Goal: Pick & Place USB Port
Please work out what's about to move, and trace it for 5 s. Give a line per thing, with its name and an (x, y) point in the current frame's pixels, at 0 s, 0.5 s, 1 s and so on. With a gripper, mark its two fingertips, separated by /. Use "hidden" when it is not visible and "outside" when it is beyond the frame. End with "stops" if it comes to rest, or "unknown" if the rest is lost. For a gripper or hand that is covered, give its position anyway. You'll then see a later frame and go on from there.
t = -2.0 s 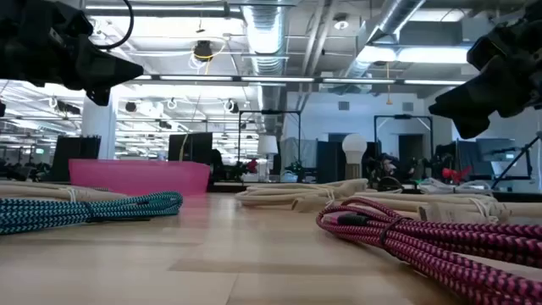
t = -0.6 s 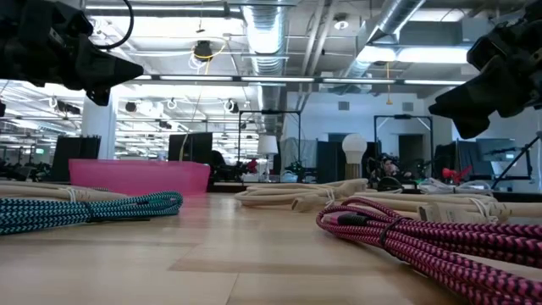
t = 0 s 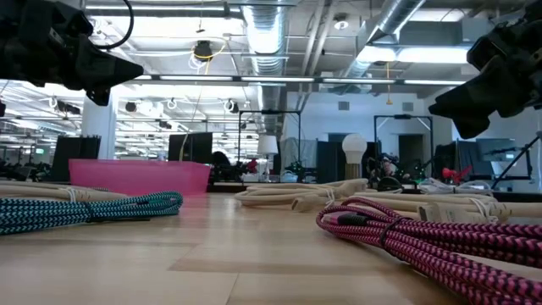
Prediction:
robot's left gripper: (142, 72)/(142, 72) (142, 72)/(142, 72) (142, 69)/(142, 69) (142, 68)/(142, 68) (142, 65)/(142, 65) (141, 33)/(141, 33) outside (177, 16)/(177, 16) outside outside outside
robot's right gripper: (435, 104)/(429, 110) (435, 104)/(429, 110) (434, 102)/(429, 109) (434, 101)/(428, 109) (433, 101)/(428, 109) (427, 51)/(421, 61) (417, 10)/(413, 20) (395, 38)/(394, 42) (364, 15)/(367, 22) (344, 0)/(348, 7) (353, 85)/(356, 88)

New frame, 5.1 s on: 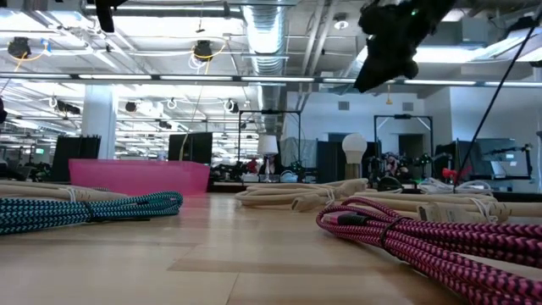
beige coiled cable: (349, 189) (349, 189) (349, 189) (349, 189) (348, 181) (333, 137) (306, 75) (287, 42) (269, 39) (248, 34) (218, 34)
robot's left gripper: outside outside outside outside outside outside outside (173, 6)/(173, 6) (182, 17)/(182, 15) outside outside
robot's right gripper: (353, 91)/(357, 94) (349, 137)/(354, 137) (346, 171)/(348, 168) (348, 197)/(349, 190) (345, 196)/(345, 195) (322, 138)/(322, 138) (293, 45)/(293, 45) (278, 19)/(278, 20) (264, 10)/(264, 10) outside outside

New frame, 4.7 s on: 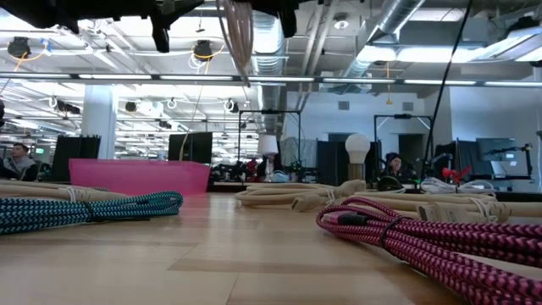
beige coiled cable: (236, 36) (207, 32) (207, 32) (203, 28) (195, 32) (169, 68) (144, 103) (140, 138) (147, 163) (146, 183) (146, 183)
robot's left gripper: outside outside outside outside outside (171, 48)/(171, 48) (155, 89)/(155, 89) (158, 125)/(158, 125) (162, 151)/(162, 151) (167, 148)/(172, 145) (194, 52)/(194, 48)
robot's right gripper: outside outside outside outside outside outside outside outside outside outside outside/(310, 0)

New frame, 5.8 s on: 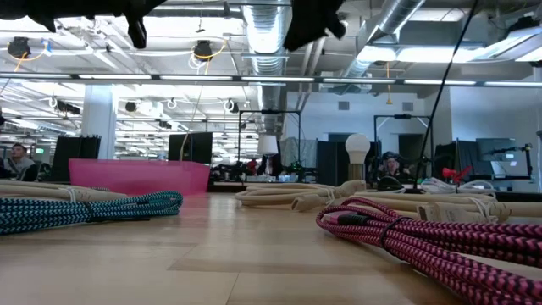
robot's right gripper: (283, 52)/(288, 54) (276, 97)/(289, 104) (271, 117)/(284, 123) (269, 152)/(282, 156) (269, 159)/(282, 162) (272, 187)/(285, 188) (262, 162)/(273, 164) (284, 160)/(293, 161) (300, 163)/(305, 162) (285, 159)/(293, 161) (289, 180)/(299, 181)

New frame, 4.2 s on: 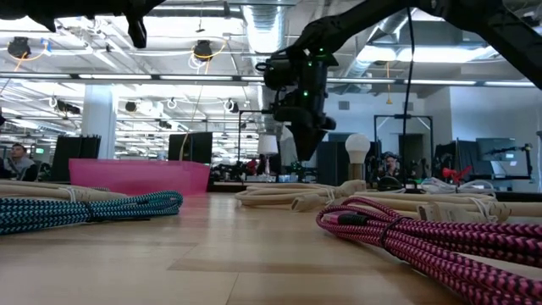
dark bundled cable: hidden hidden hidden hidden hidden (285, 175) (297, 113) (372, 67) (444, 38) hidden hidden
robot's right gripper: (298, 162)/(303, 162) (283, 162)/(293, 163) (280, 178)/(289, 179) (287, 184)/(296, 185) (287, 189)/(288, 189) (294, 174)/(294, 174) (312, 106)/(312, 106) (398, 46)/(398, 46) outside outside outside

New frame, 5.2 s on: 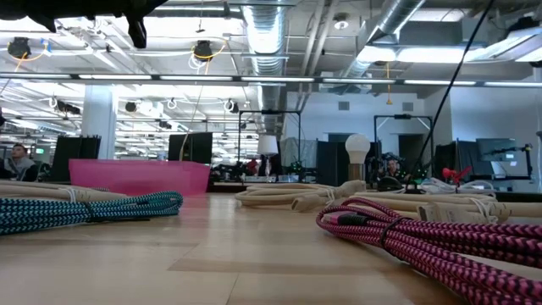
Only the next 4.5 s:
robot's right gripper: outside outside outside outside outside outside outside (343, 15)/(343, 28) (332, 110)/(330, 114) (300, 133)/(297, 135)

